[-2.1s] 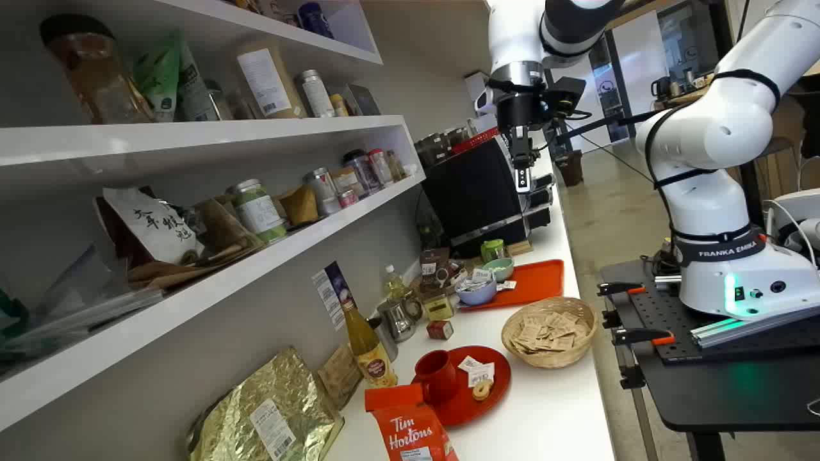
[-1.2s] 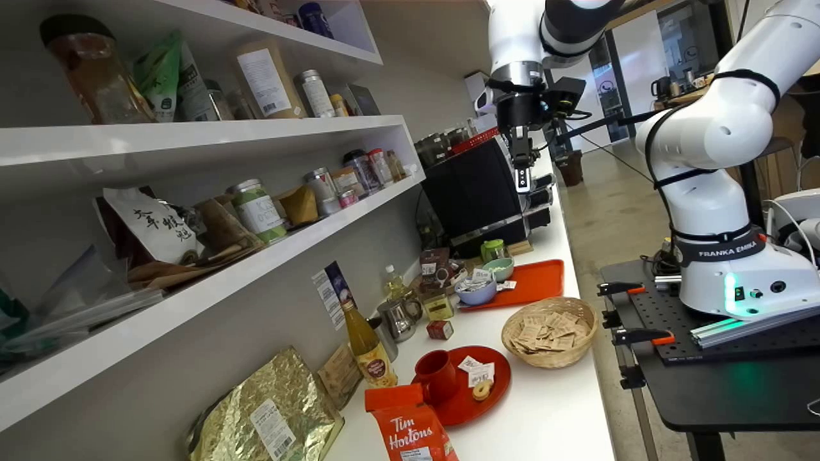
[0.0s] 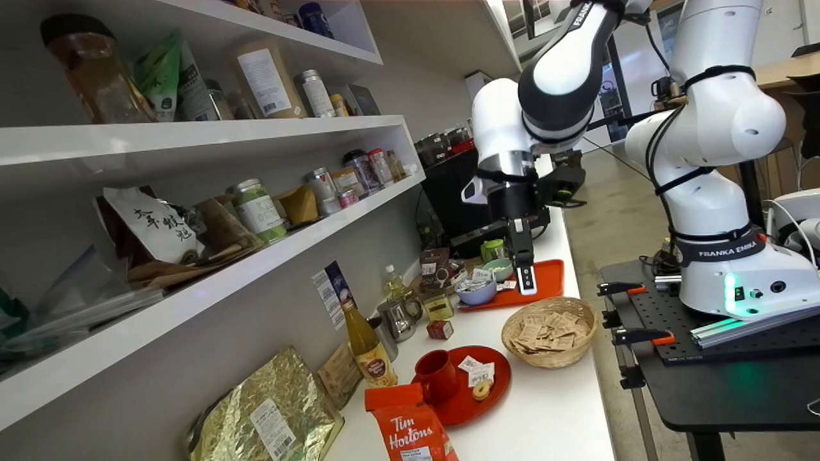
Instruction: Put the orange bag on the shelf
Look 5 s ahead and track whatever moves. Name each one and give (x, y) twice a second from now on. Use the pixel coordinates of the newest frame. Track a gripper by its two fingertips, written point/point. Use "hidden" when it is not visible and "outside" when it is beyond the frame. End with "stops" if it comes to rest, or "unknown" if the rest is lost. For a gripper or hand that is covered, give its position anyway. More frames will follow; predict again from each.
orange Tim Hortons coffee bag: (418, 455) (418, 455) (414, 456) (378, 460) (331, 460) (323, 460) (323, 442) (333, 362) (354, 274) (376, 209) (406, 173)
gripper: (523, 295)/(527, 296) (515, 361)/(524, 377) (454, 413)/(465, 444) outside outside outside outside (386, 401)/(386, 403) (398, 305)/(399, 307) (422, 240)/(422, 242) (440, 200)/(439, 202)

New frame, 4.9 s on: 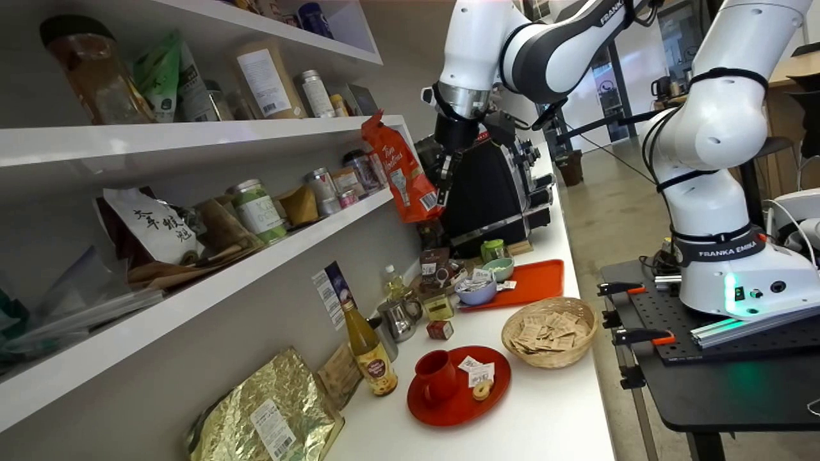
orange Tim Hortons coffee bag: (404, 173) (423, 172) (417, 167) (404, 161) (394, 155) (390, 153) (384, 154) (378, 154) stops
gripper: (439, 202)/(438, 204) (446, 195)/(445, 196) (440, 189)/(439, 190) (421, 184)/(420, 186) (408, 177)/(406, 178) (404, 177)/(402, 178) (395, 181)/(393, 182) (390, 184)/(388, 184) (385, 184)/(384, 184) (383, 186)/(379, 186) (388, 182)/(376, 182)

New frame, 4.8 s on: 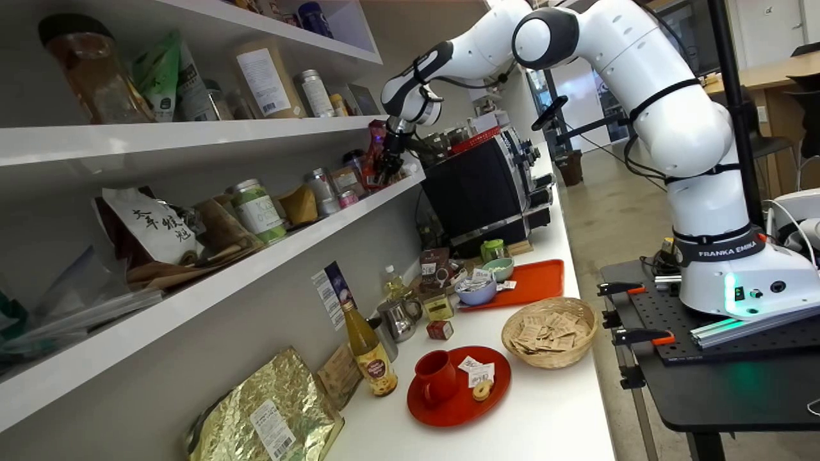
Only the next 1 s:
gripper: (386, 185)/(377, 185) (391, 179)/(375, 178) (407, 175)/(393, 172)

